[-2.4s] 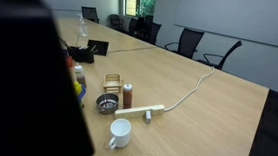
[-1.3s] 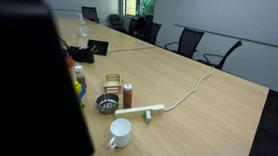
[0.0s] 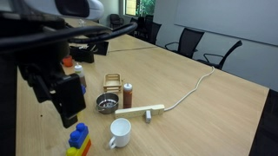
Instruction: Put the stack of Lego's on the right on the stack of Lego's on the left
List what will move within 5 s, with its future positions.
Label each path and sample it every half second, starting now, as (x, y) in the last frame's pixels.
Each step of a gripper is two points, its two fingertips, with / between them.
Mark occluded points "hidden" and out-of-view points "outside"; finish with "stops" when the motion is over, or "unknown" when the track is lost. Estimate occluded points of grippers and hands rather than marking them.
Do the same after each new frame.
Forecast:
gripper: (71, 124)/(46, 103) (93, 125)/(67, 113) (95, 127)/(69, 119) (89, 129)/(64, 124) (89, 133)/(63, 130) (89, 135)/(63, 131) (87, 144)/(61, 140) (86, 145)/(62, 143) (83, 146)/(69, 145) (82, 147)/(73, 146) (85, 141)/(76, 140)

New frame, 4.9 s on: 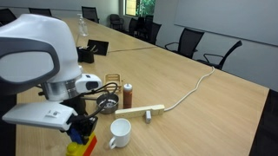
blue, yellow and red Lego stack: (80, 145) (79, 121) (78, 97) (77, 86) (76, 75) (74, 72) (73, 75) (71, 78) (68, 80) stops
gripper: (85, 143)/(76, 141) (88, 117)/(79, 116) (84, 90)/(75, 89) (81, 79)/(72, 78) (83, 70)/(74, 70) (80, 68)/(72, 67) (80, 70)/(73, 70) (75, 73)/(68, 72) (73, 76)/(66, 75) (71, 75)/(63, 75) (71, 76)/(63, 75)

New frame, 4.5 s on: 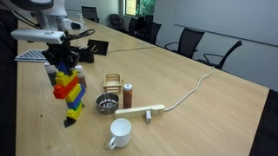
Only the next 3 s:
gripper: (71, 75)/(63, 75) (71, 76)/(63, 75) (74, 79)/(66, 79) (74, 80)/(67, 79) (76, 81)/(59, 77) (79, 80)/(58, 76) (81, 70)/(60, 68)

